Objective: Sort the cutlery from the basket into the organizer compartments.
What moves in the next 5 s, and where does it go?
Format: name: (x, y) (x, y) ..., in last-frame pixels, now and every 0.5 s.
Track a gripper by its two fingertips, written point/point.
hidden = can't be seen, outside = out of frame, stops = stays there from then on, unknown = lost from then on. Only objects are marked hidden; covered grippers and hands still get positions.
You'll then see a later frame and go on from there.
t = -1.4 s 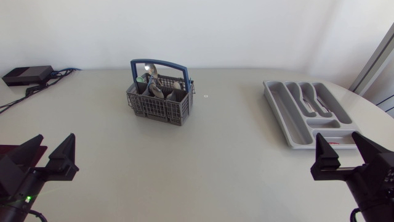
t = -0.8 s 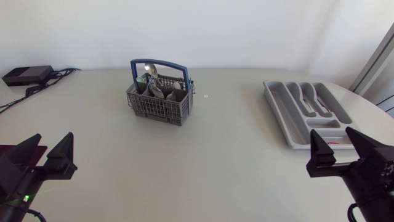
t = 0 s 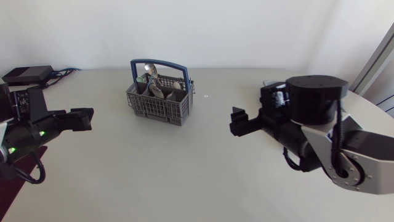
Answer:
grey cutlery basket with blue handle: (161, 97) (161, 97) (161, 97) (161, 97) (156, 96) (159, 102) (182, 134) (187, 137) stops
robot's left gripper: (69, 116)/(97, 114) (88, 114)/(111, 120) (98, 113)/(118, 118) (99, 109)/(119, 115) (100, 111)/(120, 116) (100, 112)/(120, 118) (103, 116)/(123, 124) (119, 125)/(137, 139) (137, 133)/(147, 143) (146, 139)/(150, 143) (143, 140)/(147, 145)
robot's right gripper: (230, 110)/(259, 100) (202, 107)/(226, 95) (187, 92)/(203, 82) (180, 82)/(192, 75) (178, 76)/(182, 73) (185, 84)/(188, 82) (216, 113)/(219, 110) (228, 125)/(243, 111) (236, 138)/(239, 135) (226, 140)/(226, 140) (225, 134)/(227, 132)

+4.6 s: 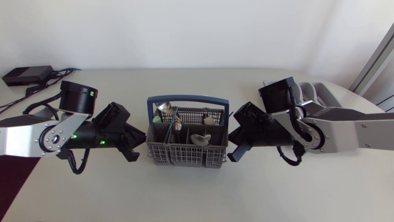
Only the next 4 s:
robot's left gripper: (146, 140)/(149, 143) (141, 139)/(146, 145) (136, 140)/(143, 149) (151, 154)/(156, 165) (152, 148)/(158, 160) (153, 151)/(159, 167) (173, 133)/(181, 153) (194, 122)/(197, 145) (197, 128)/(194, 150)
robot's right gripper: (226, 138)/(226, 138) (226, 134)/(231, 129) (232, 135)/(245, 121) (233, 141)/(246, 126) (232, 145)/(245, 129) (217, 155)/(229, 136) (221, 158)/(234, 137) (227, 167)/(240, 143) (229, 171)/(243, 146)

